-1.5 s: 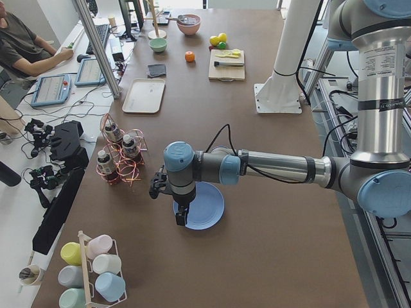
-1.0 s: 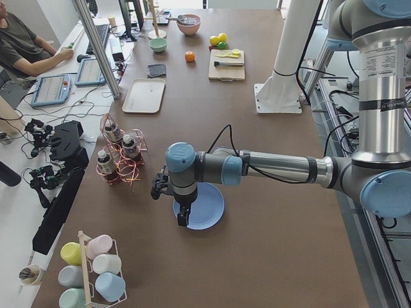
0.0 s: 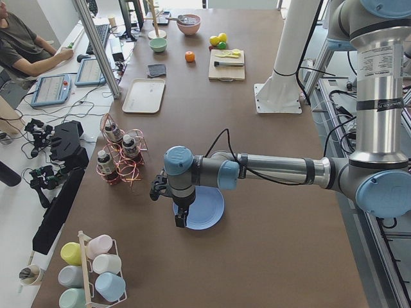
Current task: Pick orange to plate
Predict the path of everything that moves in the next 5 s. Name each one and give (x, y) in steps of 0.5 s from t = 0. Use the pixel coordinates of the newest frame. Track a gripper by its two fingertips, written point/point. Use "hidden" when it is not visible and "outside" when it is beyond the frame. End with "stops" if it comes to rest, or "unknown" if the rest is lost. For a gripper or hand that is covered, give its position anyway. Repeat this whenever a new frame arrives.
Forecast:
left gripper: (180, 227)/(181, 222) (181, 222)/(182, 217) (182, 216)/(184, 212) (184, 214)/(185, 209) (186, 214)/(188, 209) (187, 217)/(188, 213) (187, 222)/(188, 217) (184, 230)/(185, 225) (181, 239)/(182, 234) (179, 243)/(181, 238) (182, 239)/(183, 234)

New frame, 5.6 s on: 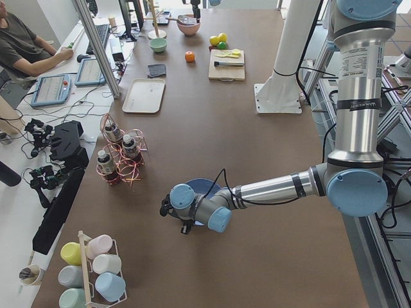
blue plate: (200, 201) (194, 152) (193, 121) (196, 100) (198, 94) (200, 95) stops
orange: (189, 56) (189, 56) (189, 56) (189, 56) (189, 56) (190, 58) (194, 66) (197, 73) (203, 90) (205, 93) (205, 94)
left gripper: (184, 234)/(186, 230) (184, 181)/(185, 178) (187, 144)/(188, 141) (192, 116)/(192, 114) (195, 107)/(196, 105) (196, 111)/(197, 108) (190, 121)/(190, 118) (183, 131)/(184, 128) (176, 148)/(177, 145) (175, 151)/(176, 147) (174, 155)/(176, 151)
right gripper: (198, 23)/(198, 21) (195, 29)/(195, 26) (192, 38)/(192, 35) (188, 50)/(188, 47) (188, 56)/(188, 52) (190, 61)/(190, 56) (193, 68)/(193, 64) (196, 76)/(196, 71) (202, 93)/(203, 88) (203, 96)/(204, 91) (203, 91)/(204, 86)

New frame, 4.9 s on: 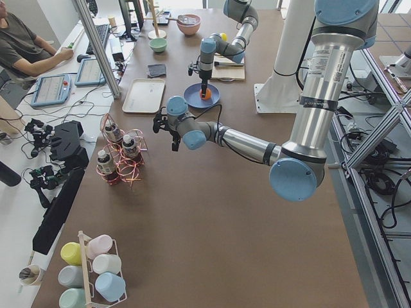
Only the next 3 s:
left gripper: (175, 151)/(176, 147) (174, 172)/(175, 167) (172, 192)/(174, 187) (172, 211)/(174, 206) (177, 223)/(179, 218) (179, 228)/(180, 223) (177, 227)/(178, 222)
right gripper: (204, 97)/(204, 92) (203, 67)/(204, 63) (203, 37)/(203, 34) (202, 13)/(202, 11) outside outside outside

